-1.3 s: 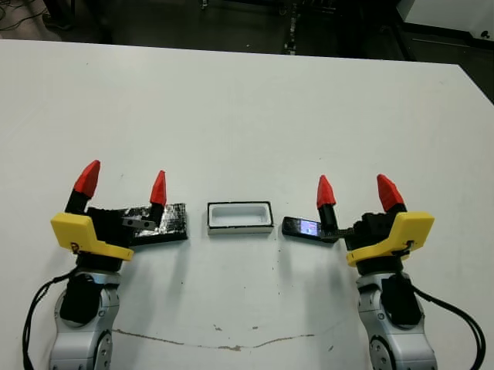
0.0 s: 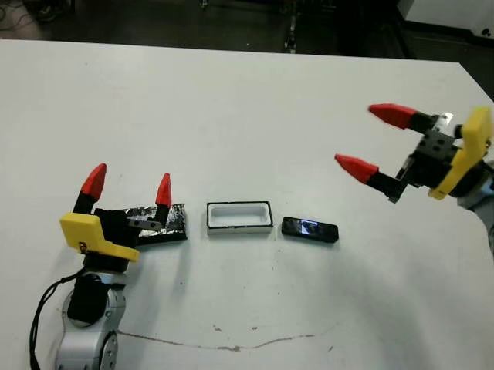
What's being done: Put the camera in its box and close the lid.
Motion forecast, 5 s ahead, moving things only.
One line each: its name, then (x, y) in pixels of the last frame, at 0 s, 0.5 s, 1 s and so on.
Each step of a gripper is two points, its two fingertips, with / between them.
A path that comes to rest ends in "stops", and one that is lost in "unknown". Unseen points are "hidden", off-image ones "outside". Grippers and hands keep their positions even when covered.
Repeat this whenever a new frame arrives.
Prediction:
small black camera: (310, 230) (310, 230) (310, 230) (310, 230) (310, 230) (310, 230) (310, 230) (310, 229) (310, 228) (312, 222) (312, 196)
right gripper: (335, 156)/(368, 108) (325, 183)/(346, 135) (314, 211)/(323, 162) (305, 235)/(304, 185) (303, 240)/(302, 191) (300, 245)/(299, 197) (298, 248)/(297, 203) (296, 240)/(296, 210) (296, 235)/(296, 214) (297, 228)/(297, 210) (296, 201)/(299, 183)

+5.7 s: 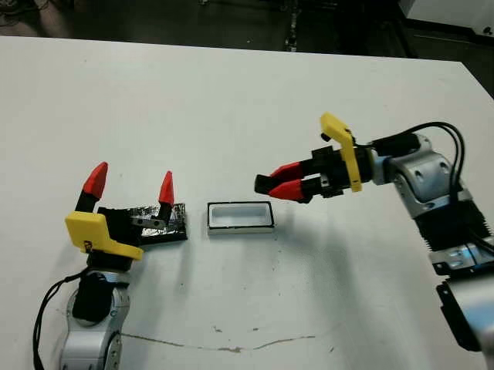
small black camera: (283, 189) (259, 192) (243, 197) (238, 204) (239, 210) (242, 210) (243, 210) (242, 214) stops
right gripper: (268, 193)/(269, 176) (245, 198)/(244, 180) (229, 203)/(228, 185) (223, 212)/(222, 194) (223, 217)/(222, 200) (226, 218)/(225, 200) (229, 217)/(228, 200) (228, 221)/(228, 203) (232, 231)/(230, 202) (251, 211)/(255, 178) (278, 170)/(294, 137)

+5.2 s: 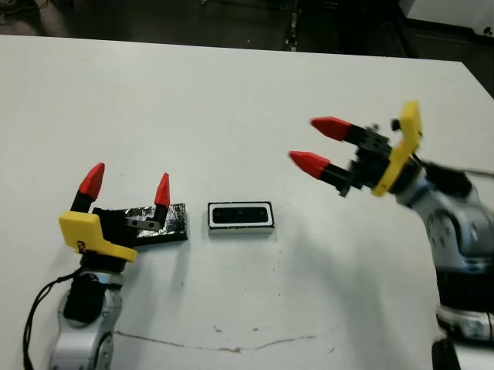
left gripper: (103, 163)/(167, 173) (110, 146)/(151, 182) (121, 138)/(138, 196) (147, 161)/(141, 222) (161, 177)/(151, 235) (163, 190)/(154, 245) (162, 200)/(156, 254) (163, 204)/(157, 257) (161, 198)/(160, 248) (156, 199)/(157, 245) (149, 206)/(149, 245)
right gripper: (289, 153)/(310, 121) (319, 169)/(330, 154) (342, 182)/(346, 180) (344, 182)/(348, 180) (344, 182)/(348, 181) (342, 183)/(346, 181) stops

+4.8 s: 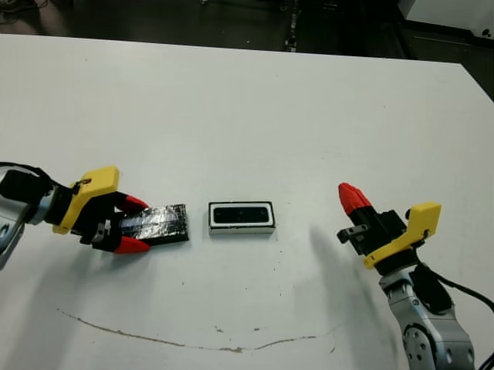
black box lid: (149, 227) (147, 222) (157, 196) (186, 191) (202, 201) (211, 204) (218, 205) (220, 206) (224, 207) stops
left gripper: (149, 207)/(150, 247) (149, 204)/(148, 240) (153, 182)/(166, 211) (182, 176)/(194, 207) (198, 186)/(208, 217) (206, 189)/(215, 220) (212, 191)/(221, 222) (215, 192)/(224, 223) (219, 193)/(228, 223) stops

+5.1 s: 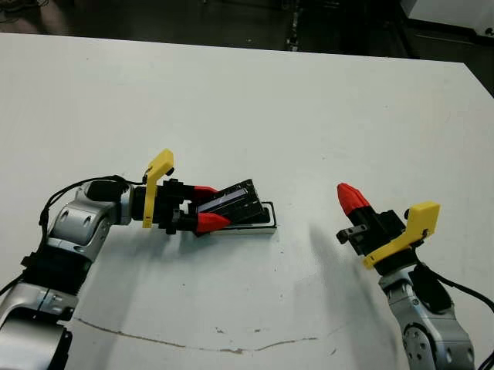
black box lid: (225, 207) (230, 207) (242, 207) (245, 207) (247, 210) (248, 212) (246, 214) (242, 214) stops
left gripper: (220, 193)/(230, 222) (225, 193)/(235, 222) (236, 193)/(249, 222) (239, 193)/(254, 220) (244, 196)/(256, 225) (249, 198)/(258, 229) (246, 197)/(253, 233) (238, 193)/(243, 235) (229, 188)/(233, 237) (202, 160)/(219, 195) (175, 132)/(205, 152)

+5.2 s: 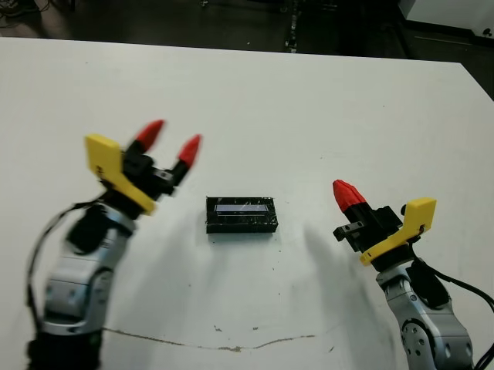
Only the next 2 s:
left gripper: (164, 120)/(200, 135) (208, 154)/(226, 161) (243, 181)/(246, 183) (243, 185)/(246, 187) (242, 187)/(245, 190)

